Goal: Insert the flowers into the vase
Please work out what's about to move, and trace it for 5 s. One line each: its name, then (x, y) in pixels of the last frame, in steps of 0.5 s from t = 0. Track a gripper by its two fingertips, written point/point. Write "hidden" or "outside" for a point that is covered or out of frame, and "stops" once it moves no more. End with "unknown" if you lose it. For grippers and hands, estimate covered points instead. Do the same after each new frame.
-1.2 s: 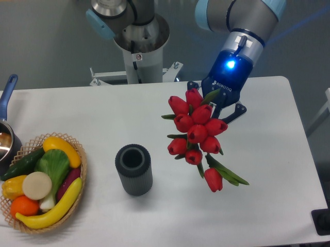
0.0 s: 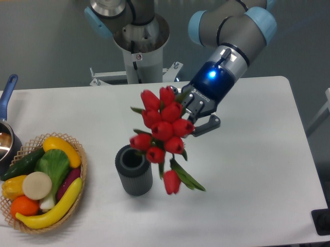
red tulip bouquet: (164, 136) (142, 104) (126, 104) (117, 110) (120, 123) (126, 137) (129, 148) (128, 151) (126, 155) stops
gripper: (171, 145)/(161, 137) (148, 119)/(139, 110) (120, 122)/(113, 114) (118, 127)/(111, 119) (122, 139)/(116, 130) (130, 149)/(123, 141) (132, 156)/(126, 147) (134, 159)/(126, 149) (152, 165)/(131, 141) (183, 144)/(157, 125) (242, 111)/(209, 103)

